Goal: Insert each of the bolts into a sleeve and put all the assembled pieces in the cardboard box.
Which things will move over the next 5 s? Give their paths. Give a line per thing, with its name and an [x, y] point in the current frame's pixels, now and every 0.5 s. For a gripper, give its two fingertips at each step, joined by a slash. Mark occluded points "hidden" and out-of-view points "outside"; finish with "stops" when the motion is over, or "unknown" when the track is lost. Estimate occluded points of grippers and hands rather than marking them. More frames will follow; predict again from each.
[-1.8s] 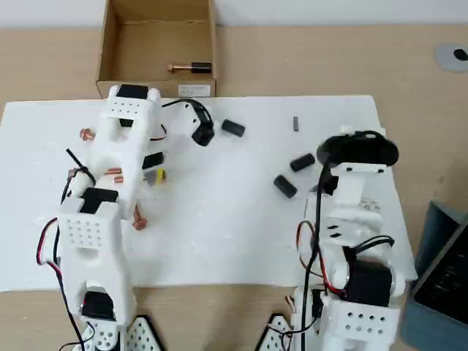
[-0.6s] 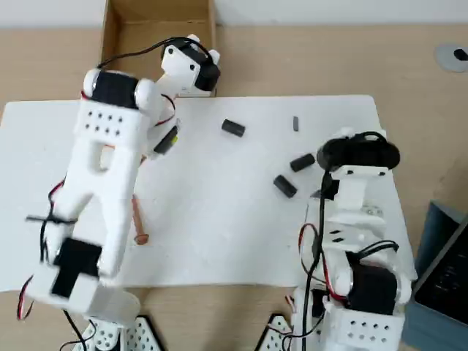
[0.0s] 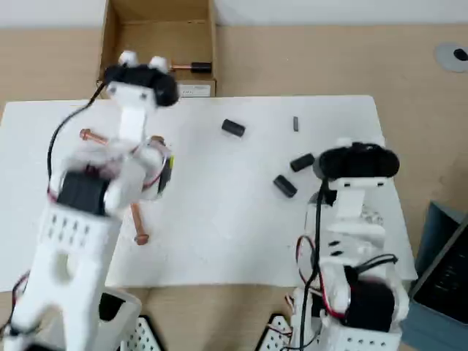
copper bolt: [155, 164] [154, 182] [159, 178] [176, 174] [185, 178] [188, 179] [195, 192] [199, 200] hidden hidden hidden
black sleeve: hidden hidden [238, 192] [224, 200] [214, 203] [214, 203] hidden hidden hidden hidden hidden
left gripper: [150, 151]/[161, 153] [144, 170]/[156, 168] [142, 168]/[156, 163] [157, 165]/[173, 159] [167, 167]/[183, 162] [169, 167]/[185, 162] [176, 182]/[193, 178] [179, 188]/[198, 187] [174, 184]/[198, 184] [169, 179]/[199, 182] [156, 183]/[182, 185]
right gripper: [324, 187]/[339, 187] [289, 190]/[304, 188] [250, 196]/[263, 190] [220, 207]/[232, 198] [209, 210]/[222, 200] [208, 210]/[221, 200] [207, 211]/[219, 201] [205, 212]/[217, 201] [203, 211]/[216, 200] [202, 210]/[214, 199] [211, 189]/[224, 179]

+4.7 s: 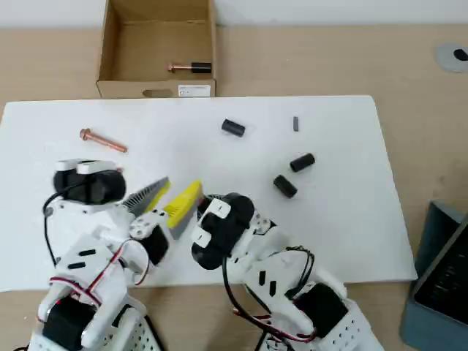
assembled bolt and sleeve: [190, 68] [190, 68] [190, 68] [190, 68] [190, 68] [190, 70] [189, 78] [188, 87] stops
left gripper: [167, 178]/[199, 181] [148, 187]/[171, 189] [129, 196]/[144, 197] [110, 205]/[116, 205] stops
right gripper: [201, 209]/[214, 198] [218, 175]/[231, 166] [236, 140]/[249, 134] [253, 106]/[266, 102] [222, 74]/[235, 69] [197, 49]/[210, 43] [195, 52]/[208, 45] [194, 56]/[207, 47] [200, 68]/[214, 58] [211, 86]/[227, 77] [221, 104]/[238, 94]

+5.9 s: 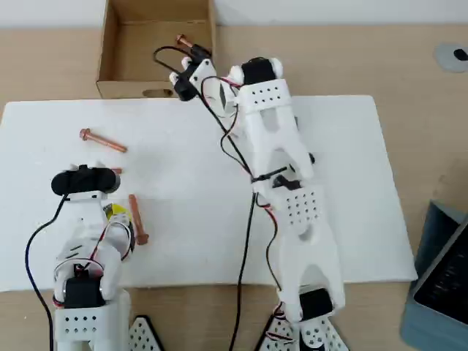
left gripper: [110, 205]/[116, 205] [110, 205]/[116, 205] [110, 205]/[116, 205] [110, 205]/[116, 205] [110, 205]/[116, 205] [110, 205]/[116, 205] [108, 201]/[114, 201] [100, 188]/[108, 186] [88, 168]/[101, 162] [79, 152]/[94, 143] [78, 149]/[89, 144]
right gripper: [235, 132]/[252, 121] [234, 134]/[248, 121] [233, 135]/[243, 121] [234, 132]/[242, 120] [241, 127]/[250, 116] [260, 133]/[272, 125] [297, 161]/[310, 158] [321, 184]/[334, 186] [320, 190]/[333, 192] [321, 195]/[334, 197] [326, 195]/[339, 197]

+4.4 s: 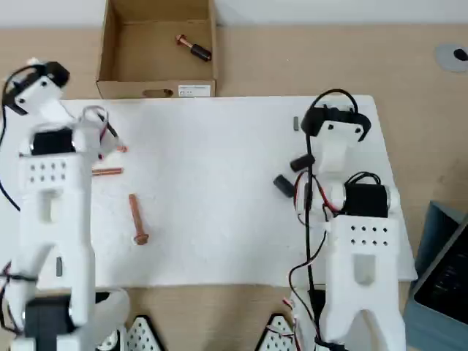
copper bolt: [103, 140] [103, 140] [103, 140] [103, 141] [99, 142] [106, 134] [114, 126] [121, 141] [124, 178] [131, 183] [149, 178]
black sleeve: hidden hidden hidden hidden hidden hidden hidden hidden hidden [263, 193] [216, 207]
left gripper: [79, 152]/[95, 143] [78, 150]/[90, 144] [81, 147]/[91, 141] [84, 144]/[93, 138] [87, 139]/[95, 134] [95, 126]/[104, 122] [102, 113]/[113, 109] [109, 126]/[122, 123] [111, 164]/[125, 161] [116, 173]/[130, 168] [134, 172]/[150, 167]
right gripper: [320, 195]/[333, 197] [325, 195]/[338, 197] [326, 194]/[339, 197] [326, 193]/[339, 196] [327, 192]/[340, 195] [332, 187]/[347, 189] [338, 182]/[353, 184] [336, 187]/[352, 188] [310, 197]/[326, 195] [259, 202]/[273, 195] [210, 216]/[225, 206]

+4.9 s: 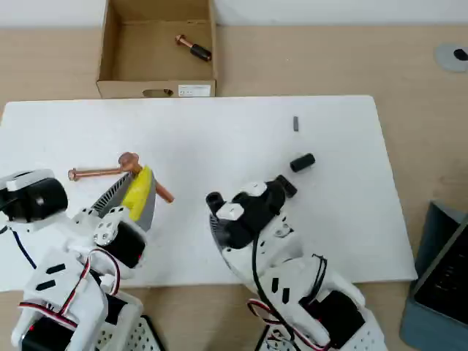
copper bolt: [146, 177] [160, 181] [169, 186] [180, 199] [192, 206] [201, 205] [210, 204] [229, 174] [252, 138] hidden hidden
black sleeve: [219, 205] [204, 213] [197, 215] [197, 214] [201, 212] [207, 209] [213, 207] [231, 178] [252, 143] hidden hidden
left gripper: [132, 172]/[148, 166] [144, 174]/[160, 170] [153, 178]/[169, 173] [164, 189]/[180, 185] [164, 193]/[178, 191] [154, 188]/[165, 188] [145, 184]/[152, 185] [130, 194]/[137, 195] [115, 209]/[122, 208] [118, 210]/[125, 210] [118, 211]/[126, 211]
right gripper: [214, 214]/[228, 205] [198, 222]/[213, 209] [191, 224]/[206, 209] [191, 223]/[206, 207] [195, 220]/[210, 205] [200, 217]/[215, 202] [205, 214]/[221, 199] [223, 184]/[238, 173] [244, 148]/[260, 141] [214, 68]/[229, 61] [197, 45]/[211, 39]

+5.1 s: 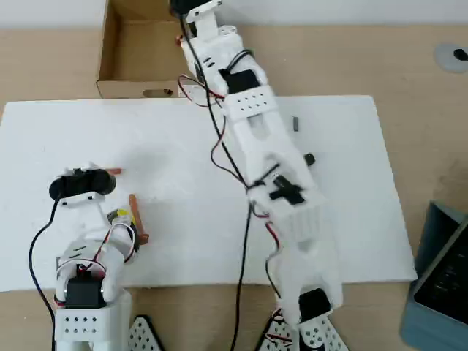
right gripper: [195, 43]/[208, 37] [189, 69]/[203, 62] [191, 68]/[206, 60] [192, 68]/[210, 57] [205, 76]/[223, 65] [221, 84]/[239, 73] [248, 123]/[265, 112] [272, 159]/[289, 148] [278, 184]/[295, 172] [285, 189]/[302, 177] [290, 183]/[306, 170]

